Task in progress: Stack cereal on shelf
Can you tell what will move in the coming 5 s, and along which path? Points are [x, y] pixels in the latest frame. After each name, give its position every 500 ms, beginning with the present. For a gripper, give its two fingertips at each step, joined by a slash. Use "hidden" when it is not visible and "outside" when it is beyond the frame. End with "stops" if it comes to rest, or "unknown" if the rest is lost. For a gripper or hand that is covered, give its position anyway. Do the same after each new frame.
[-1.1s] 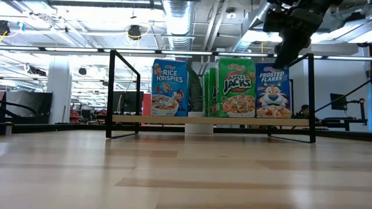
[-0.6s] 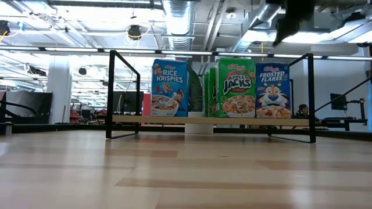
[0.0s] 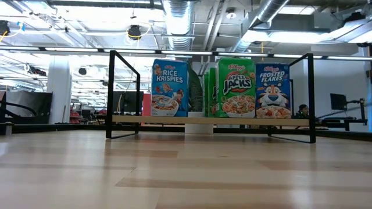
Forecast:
robot's left gripper: outside outside [63, 62]/[65, 43] [58, 64]/[53, 45] [50, 62]/[38, 43] [40, 63]/[25, 43] stops
robot's right gripper: outside [341, 0]/[331, 18] [329, 6]/[319, 26] outside/[298, 17] [309, 14]/[294, 33] [306, 34]/[293, 51] stops

